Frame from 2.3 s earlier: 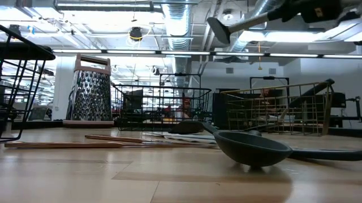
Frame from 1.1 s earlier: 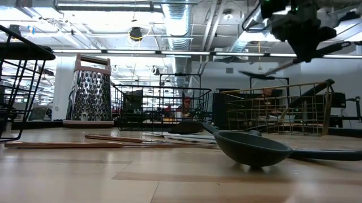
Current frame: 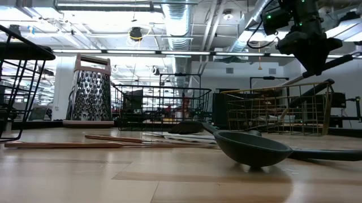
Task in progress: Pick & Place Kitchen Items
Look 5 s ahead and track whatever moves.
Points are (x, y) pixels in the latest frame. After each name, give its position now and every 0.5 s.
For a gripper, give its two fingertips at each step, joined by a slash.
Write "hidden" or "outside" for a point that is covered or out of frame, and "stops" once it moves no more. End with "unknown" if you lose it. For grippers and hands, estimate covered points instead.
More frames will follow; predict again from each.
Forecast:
black spatula with metal shaft: (304, 76) (300, 96) stops
dark serving spoon: (253, 147) (253, 147) (253, 147) (253, 147) (253, 147) (253, 147) (253, 147) (257, 147) (273, 133) (291, 116) (293, 124)
curved black slotted turner: (252, 142) (252, 142) (252, 142) (252, 142) (252, 142) (252, 142) (252, 142) (252, 142) (228, 138) (198, 134) (179, 132)
white-handled knives: (182, 138) (182, 138) (182, 138) (182, 138) (182, 138) (182, 138) (182, 138) (182, 138) (178, 138) (175, 138) (172, 138)
robot's right gripper: (313, 75)/(317, 75) (310, 75)/(316, 75) (282, 37)/(295, 43) (302, 2)/(314, 16) outside (281, 62)/(301, 75) (237, 129)/(261, 130) (243, 147)/(270, 148) (262, 147)/(271, 147) (255, 123)/(259, 123) (236, 64)/(236, 64)

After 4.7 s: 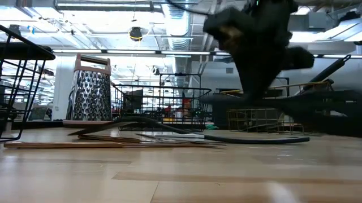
dark serving spoon: (299, 109) (289, 133) (286, 143) (285, 142) (284, 142) stops
curved black slotted turner: (186, 132) (175, 132) (171, 131) stops
robot's left gripper: outside outside outside outside outside outside outside (173, 7)/outside (206, 41)/(201, 30) (218, 84)/(216, 77) (218, 120)/(214, 118)
robot's right gripper: (248, 100)/(250, 101) (234, 50)/(234, 50) (249, 99)/(259, 103) (261, 152)/(276, 150) (270, 155)/(272, 154) (261, 129)/(261, 129) (279, 91)/(279, 91) outside/(320, 1) outside outside outside

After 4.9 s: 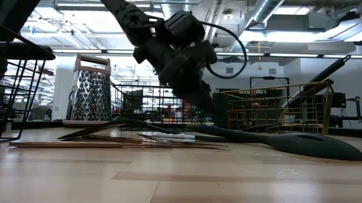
dark serving spoon: (282, 141) (281, 139) (279, 137) hidden hidden hidden hidden hidden (6, 65) stops
robot's left gripper: (219, 115)/(215, 112) (215, 129)/(209, 129) (210, 137)/(207, 139) (208, 111)/(207, 111) (168, 38)/(167, 36) outside outside outside outside outside outside
robot's right gripper: outside outside outside outside outside outside outside outside outside outside/(285, 21) (203, 18)/(202, 36)

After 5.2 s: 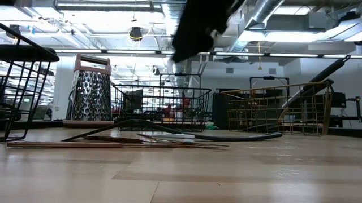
curved black slotted turner: (171, 131) (168, 131) (166, 130) (169, 105) hidden hidden hidden (296, 45) (296, 62) (297, 78) (298, 89)
long copper-handled knife: (112, 145) (109, 145) (107, 145) (104, 145) stops
robot's right gripper: (173, 48)/(171, 61) (144, 97)/(146, 101) (141, 136)/(148, 136) (141, 116)/(144, 117) outside outside (257, 26)/(259, 29) (271, 69)/(273, 69) (272, 85)/(273, 85) (270, 84)/(274, 83) (276, 35)/(283, 42)

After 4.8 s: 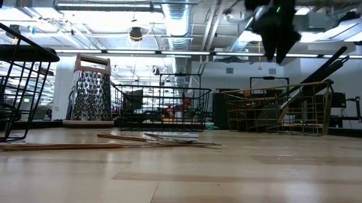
white-handled knives: (169, 136) (169, 136) (169, 136) (169, 136) (169, 136) (168, 136) (169, 136) (168, 119) (165, 31) hidden hidden
long copper-handled knife: (103, 145) (103, 145) (103, 145) (103, 145) (103, 145) (103, 145) (102, 145) (113, 145) (120, 145) stops
copper-handled knife: (155, 140) (155, 140) (155, 140) (155, 140) (155, 140) (155, 140) (153, 140) (159, 142) (163, 143) stops
robot's right gripper: (269, 60)/(277, 63) (303, 0)/(308, 17) (309, 8)/(316, 38) (179, 81)/(204, 96) (163, 91)/(184, 96) (158, 122)/(179, 124) (169, 146)/(173, 146) (162, 124)/(164, 125) (157, 33)/(159, 35) outside outside

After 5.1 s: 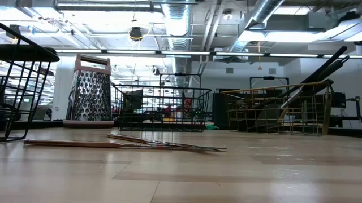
white-handled knives: hidden hidden (171, 82) (169, 90) (168, 102) (164, 111) (164, 113) (165, 120) (167, 126) stops
robot's right gripper: outside (174, 35)/(175, 36) (170, 77)/(171, 78) (166, 90)/(166, 90) (171, 95)/(172, 95) (172, 106)/(172, 106) (171, 107)/(172, 107) (172, 106)/(173, 106) (174, 28)/(179, 34) (208, 7)/(215, 23) (190, 72)/(200, 86)

